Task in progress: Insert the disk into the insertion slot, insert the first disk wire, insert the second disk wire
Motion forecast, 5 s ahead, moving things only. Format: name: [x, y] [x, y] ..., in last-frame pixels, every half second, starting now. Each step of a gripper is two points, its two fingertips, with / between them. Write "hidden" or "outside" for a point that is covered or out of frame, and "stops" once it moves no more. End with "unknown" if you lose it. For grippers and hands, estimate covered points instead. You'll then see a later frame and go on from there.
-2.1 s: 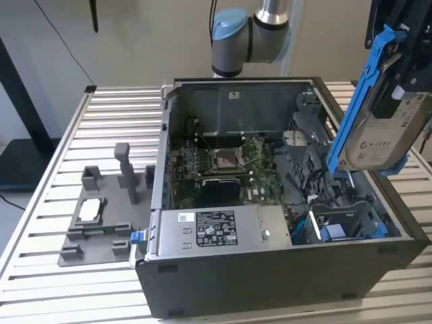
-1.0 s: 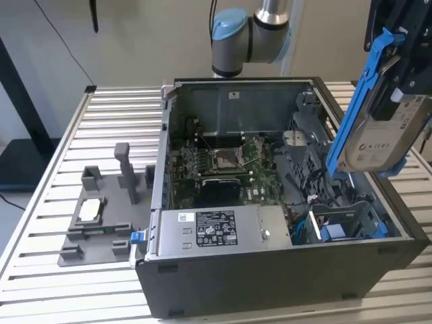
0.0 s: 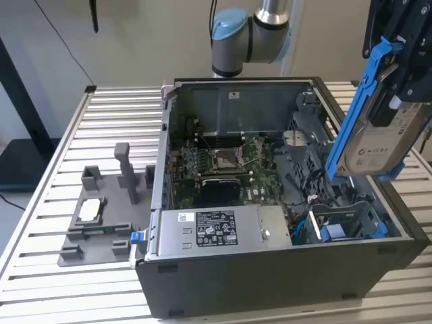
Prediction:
hard disk in blue caddy: [387, 116] [387, 119] [387, 122] [386, 125] [386, 128] [385, 131] [384, 135] [383, 139] [383, 142] [382, 145] [381, 146]
black Robotiq gripper: [379, 124]/[375, 111] [379, 127]/[375, 114] [379, 130]/[374, 117] [378, 133]/[374, 120] [378, 137]/[374, 124] [377, 140]/[373, 128] [376, 144]/[372, 131] [375, 148]/[371, 135] [374, 152]/[370, 139] [373, 154]/[369, 141] [372, 156]/[368, 143]

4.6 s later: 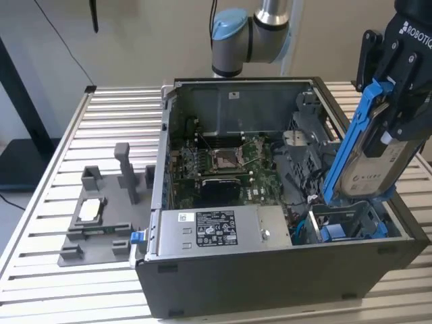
hard disk in blue caddy: [381, 145] [381, 146] [380, 149] [378, 154] [376, 158] [374, 163] [372, 167] [371, 171] [368, 176] [366, 180] [363, 184]
black Robotiq gripper: [373, 155]/[369, 142] [372, 156]/[368, 143] [371, 158]/[367, 146] [369, 163]/[365, 150] [367, 167]/[363, 155] [365, 172]/[361, 159] [363, 176]/[359, 163] [362, 179]/[358, 167] [360, 184]/[356, 171] [357, 188]/[354, 176] [355, 191]/[351, 179]

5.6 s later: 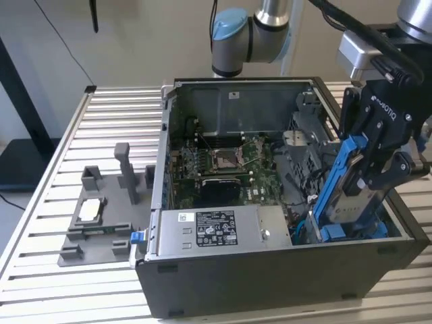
hard disk in blue caddy: [360, 188] [358, 192] [354, 199] [339, 226] [333, 238] stops
black Robotiq gripper: [352, 194]/[348, 183] [350, 197]/[346, 186] [349, 199]/[345, 186] [351, 201]/[340, 180] [352, 202]/[338, 178] [352, 202]/[338, 177] [354, 200]/[340, 176] [357, 197]/[342, 172] [359, 191]/[345, 166] [361, 182]/[346, 159] [362, 180]/[347, 157]

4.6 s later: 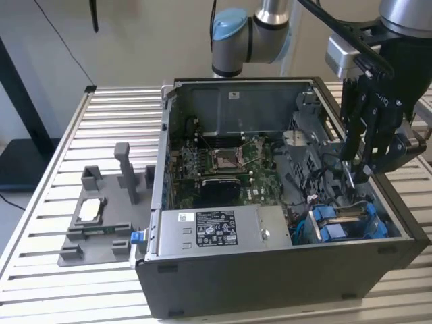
black Robotiq gripper: [361, 181]/[346, 158] [362, 180]/[347, 157] [363, 179]/[348, 156] [363, 179]/[349, 156] [364, 178]/[349, 155] [365, 179]/[350, 156] [366, 179]/[351, 156] [366, 180]/[352, 157] [365, 179]/[354, 160] [362, 175]/[356, 168] [361, 174]/[357, 169]

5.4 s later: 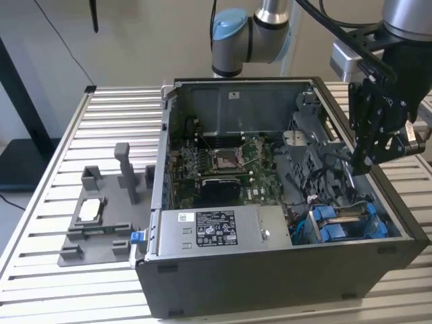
black Robotiq gripper: [360, 173]/[356, 169] [360, 174]/[356, 169] [360, 175]/[356, 170] [359, 177]/[355, 172] [359, 180]/[355, 176] [359, 185]/[355, 180] [359, 189]/[355, 184] [359, 192]/[355, 187] [359, 195]/[355, 191] [358, 199]/[354, 194] [358, 202]/[354, 198]

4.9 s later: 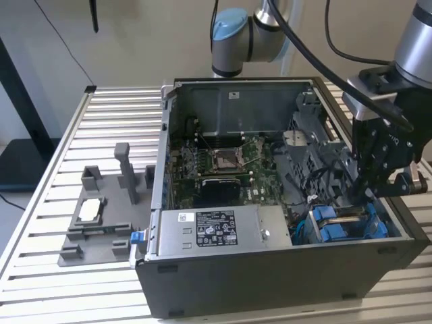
black Robotiq gripper: [358, 202]/[354, 197] [358, 204]/[354, 200] [358, 206]/[354, 201] [357, 208]/[353, 203] stops

